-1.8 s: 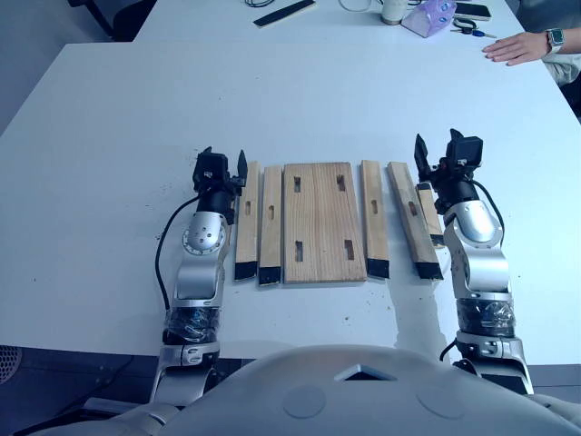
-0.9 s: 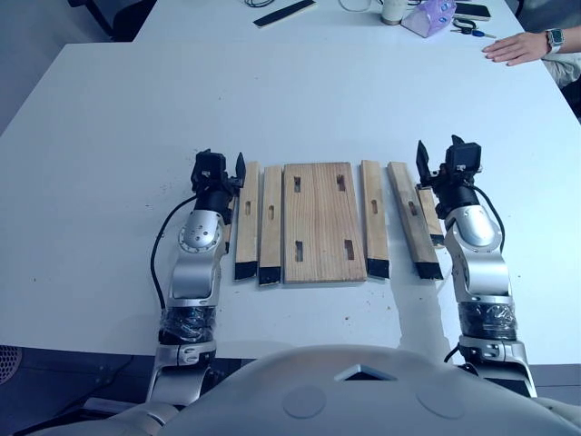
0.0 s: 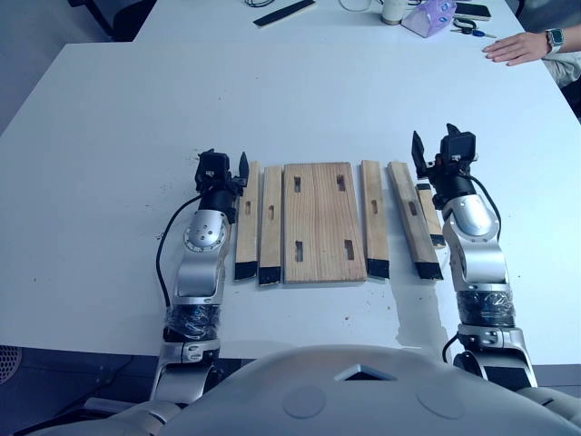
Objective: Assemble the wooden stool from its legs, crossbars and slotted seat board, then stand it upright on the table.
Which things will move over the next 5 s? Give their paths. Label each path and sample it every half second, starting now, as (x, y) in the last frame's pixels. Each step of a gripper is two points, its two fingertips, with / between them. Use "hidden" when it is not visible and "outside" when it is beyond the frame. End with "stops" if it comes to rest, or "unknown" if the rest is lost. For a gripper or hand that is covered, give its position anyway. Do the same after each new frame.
short wooden crossbar: (226, 221) (226, 221) (226, 221) (226, 221) (235, 209) (278, 153) (321, 97) (379, 139) (398, 150) (418, 150) (428, 174)
left gripper: (212, 149)/(244, 152) (211, 144)/(242, 146) (211, 188)/(241, 193) (212, 227)/(239, 233) (219, 229)/(243, 235) (254, 180)/(274, 191) (289, 131)/(304, 147) (326, 164)/(337, 190) (340, 173)/(349, 200) (306, 167)/(321, 191) (300, 172)/(318, 195)
right gripper: (415, 130)/(448, 124) (417, 129)/(449, 123) (426, 143)/(460, 138) (433, 154)/(469, 150) (427, 152)/(461, 146) (412, 141)/(436, 129) (397, 130)/(411, 112) (398, 162)/(382, 120) (383, 167)/(374, 138) (403, 161)/(407, 141) (417, 183)/(421, 164)

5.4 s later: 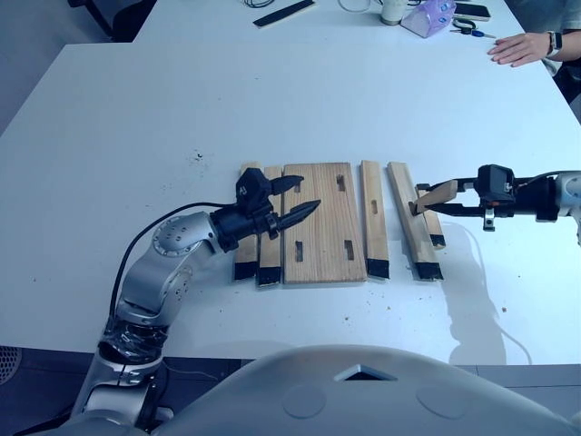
short wooden crossbar: (434, 197) (431, 208) (430, 211) stops
wooden leg with black tip: (414, 219) (413, 231) (414, 239) stops
left gripper: (304, 178)/(321, 201) (308, 182)/(324, 205) (311, 189)/(326, 214) (309, 195)/(323, 219) (306, 194)/(320, 218) (299, 191)/(314, 214) stops
right gripper: (424, 206)/(427, 188) (421, 217)/(422, 199) (420, 222)/(420, 205) (411, 225)/(412, 206) (396, 230)/(401, 205) (389, 222)/(396, 197) (386, 199)/(396, 171) (386, 168)/(398, 137) (381, 185)/(393, 156) (387, 245)/(396, 219) (399, 288)/(404, 262)

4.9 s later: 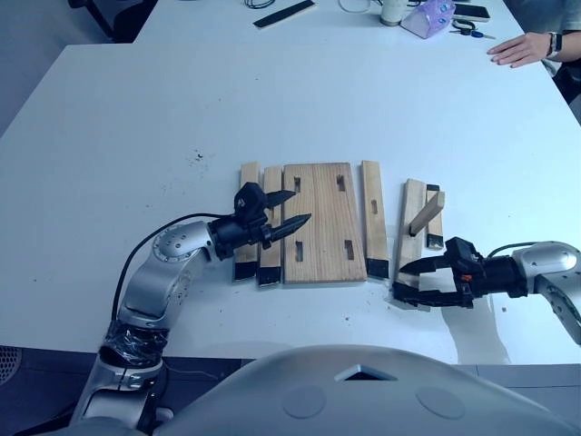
short wooden crossbar: (427, 214) (430, 211) (430, 211) (430, 211) (430, 209) (476, 87) (473, 73) (452, 89) (426, 97) (368, 147) (323, 206)
wooden leg with black tip: (410, 241) (414, 238) (414, 238) (414, 238) (412, 237) (416, 120) (358, 116) (335, 145) (324, 159) (285, 181) (252, 214)
left gripper: (296, 193)/(311, 214) (292, 194)/(309, 215) (291, 203)/(307, 223) (289, 211)/(306, 231) (285, 209)/(303, 227) (278, 159)/(299, 175) (315, 120)/(338, 152) (328, 132)/(354, 162) (321, 156)/(345, 179) (289, 180)/(306, 203) (259, 212)/(271, 236)
right gripper: (392, 293)/(399, 270) (426, 264)/(427, 230) (415, 263)/(428, 239) (403, 262)/(429, 249) (407, 254)/(429, 246) (422, 157)/(445, 147) (401, 177)/(408, 152) (394, 202)/(392, 171) (393, 206)/(390, 173) (408, 194)/(409, 165) (416, 191)/(422, 166)

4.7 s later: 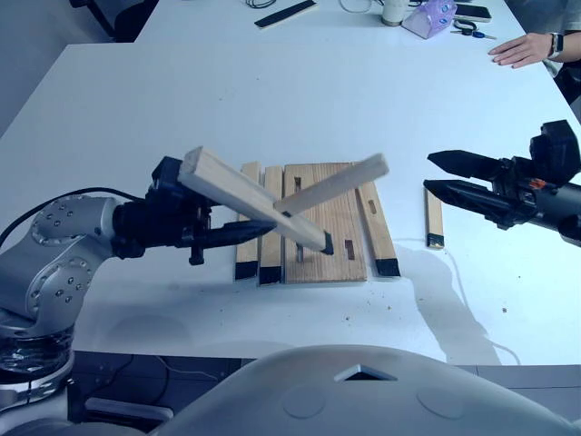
short wooden crossbar: (330, 186) (319, 219) (327, 215) (335, 211) (337, 215) (334, 222) (334, 222) (334, 222) (339, 230) stops
wooden leg with black tip: (255, 201) (250, 223) (260, 216) (271, 209) (275, 210) (272, 214) (272, 214) (272, 214) (281, 206) stops
wooden leg with black tip: (248, 219) (248, 219) (248, 219) (248, 219) (248, 219) (248, 219) (248, 219) (231, 218) (238, 221) (247, 73) (315, 53)
wooden leg with black tip: (271, 224) (271, 224) (271, 224) (271, 224) (271, 224) (271, 224) (271, 224) (271, 225) (282, 235) stops
wooden leg with black tip: (375, 218) (375, 218) (377, 218) (380, 218) (381, 218) (380, 218) (380, 218) (380, 218) (396, 224) stops
slotted wooden seat board: (322, 223) (322, 223) (327, 219) (332, 216) (330, 214) (326, 214) (327, 214) (327, 214) (341, 222) stops
left gripper: (265, 200)/(277, 225) (255, 220)/(267, 243) (265, 214)/(276, 237) (275, 209)/(284, 231) (273, 208)/(281, 236) (251, 208)/(261, 238) (244, 217)/(261, 235) (214, 226)/(232, 240) (216, 228)/(231, 244) (217, 104)/(237, 122) (255, 88)/(275, 119)
right gripper: (423, 183)/(428, 157) (411, 197)/(418, 172) (403, 204)/(410, 179) (394, 211)/(402, 186) (387, 218)/(396, 193) (387, 225)/(397, 201) (387, 231)/(399, 208) (386, 232)/(399, 208) (388, 227)/(401, 203) (431, 153)/(444, 130) (418, 132)/(421, 90)

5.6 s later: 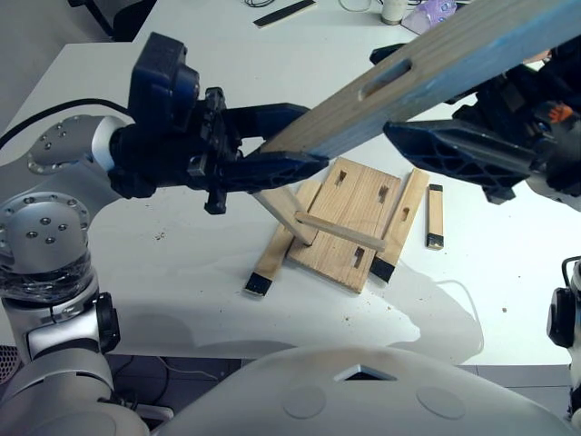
short wooden crossbar: (340, 232) (340, 232) (340, 232) (340, 232) (340, 233) (340, 234) (340, 235) (340, 235) (340, 235) (340, 240) (346, 249)
wooden leg with black tip: (281, 204) (281, 204) (281, 204) (280, 208) (279, 213) (277, 217) (276, 220) (276, 223) (276, 223) (275, 225) (280, 239)
wooden leg with black tip: (416, 79) (417, 89) (428, 56) (433, 83) (435, 128) (437, 173) (442, 197) (447, 222) (425, 238) (427, 246) (425, 253)
slotted wooden seat board: (345, 224) (345, 224) (345, 224) (343, 224) (340, 224) (338, 223) (335, 223) (333, 223) (333, 223) (335, 227) (338, 233)
left gripper: (313, 112)/(330, 162) (314, 119)/(331, 171) (306, 51)/(323, 106) (293, 68)/(312, 117) (280, 111)/(299, 152) (267, 154)/(287, 187) (259, 163)/(278, 198) (251, 173)/(270, 210) (251, 173)/(268, 212) (252, 175)/(269, 213) (256, 191)/(269, 229)
right gripper: (384, 127)/(370, 56) (373, 123)/(367, 74) (389, 73)/(391, 33) (397, 97)/(404, 63) (402, 143)/(411, 115) (407, 189)/(418, 167) (408, 214)/(416, 190) (409, 239)/(413, 213) (389, 253)/(395, 223) (390, 263)/(395, 233) (390, 272)/(391, 241)

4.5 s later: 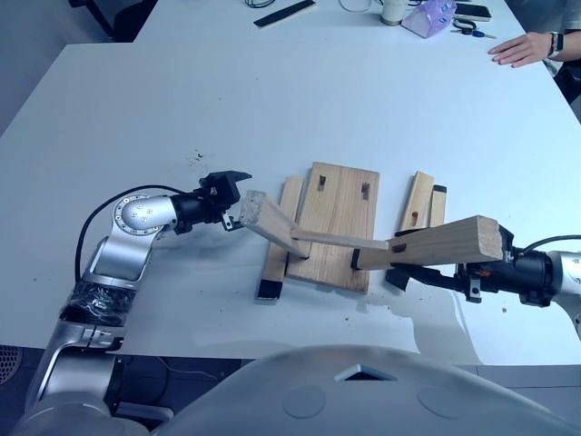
short wooden crossbar: (340, 240) (346, 249) (348, 255) (343, 255) (334, 255) (332, 255) (334, 254) (338, 250) (337, 246) (337, 242) (332, 234)
wooden leg with black tip: (275, 225) (280, 239) (282, 250) (277, 253) (269, 258) (267, 258) (269, 253) (272, 244) (272, 239) (272, 235) (272, 226)
wooden leg with black tip: (427, 246) (425, 253) (419, 253) (414, 250) (406, 247) (404, 246) (406, 246) (408, 246) (407, 241) (406, 235) (397, 225)
wooden leg with black tip: (281, 237) (281, 237) (281, 237) (280, 237) (274, 238) (274, 238) (274, 238) (274, 239) (271, 239) stops
slotted wooden seat board: (335, 227) (338, 233) (338, 237) (331, 236) (323, 235) (322, 235) (324, 234) (328, 230) (328, 228) (329, 226) (324, 220)
left gripper: (252, 175)/(269, 213) (256, 191)/(269, 229) (271, 198)/(275, 239) (317, 139)/(316, 178) (379, 218)/(367, 247) (381, 249)/(368, 280) (345, 221)/(337, 248) (227, 144)/(230, 174) (245, 181)/(243, 215) (263, 219)/(257, 256) (289, 219)/(287, 253)
right gripper: (390, 263)/(395, 233) (390, 272)/(391, 241) (387, 273)/(386, 243) (382, 271)/(380, 241) (375, 270)/(371, 240) (374, 269)/(372, 239) (375, 268)/(372, 238) (377, 267)/(376, 237) (376, 263)/(375, 233) (375, 259)/(375, 230) (369, 249)/(367, 220)

